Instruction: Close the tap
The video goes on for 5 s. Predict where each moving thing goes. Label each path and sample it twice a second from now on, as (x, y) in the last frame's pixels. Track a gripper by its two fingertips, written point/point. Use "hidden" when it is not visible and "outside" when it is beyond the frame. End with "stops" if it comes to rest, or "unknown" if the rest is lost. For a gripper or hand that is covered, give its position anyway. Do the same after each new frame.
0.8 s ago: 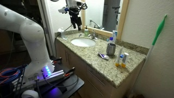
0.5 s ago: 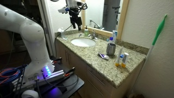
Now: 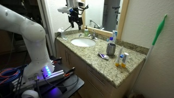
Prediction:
black two-finger gripper: (73, 27)/(80, 30) (69, 29)/(76, 31) (70, 28)/(77, 30) (72, 26)/(78, 29) (74, 25)/(79, 28) (77, 26)/(81, 28) (79, 26)/(83, 29) (83, 28)/(87, 30) (88, 29)/(91, 31) (91, 30)/(94, 32) (93, 31)/(94, 32)

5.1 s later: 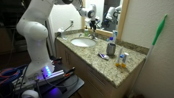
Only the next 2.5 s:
black two-finger gripper: (94, 31)/(95, 32) (93, 31)/(94, 32) (92, 32)/(93, 32) (90, 33)/(91, 34) (89, 34)/(90, 35) (89, 36)/(89, 36)

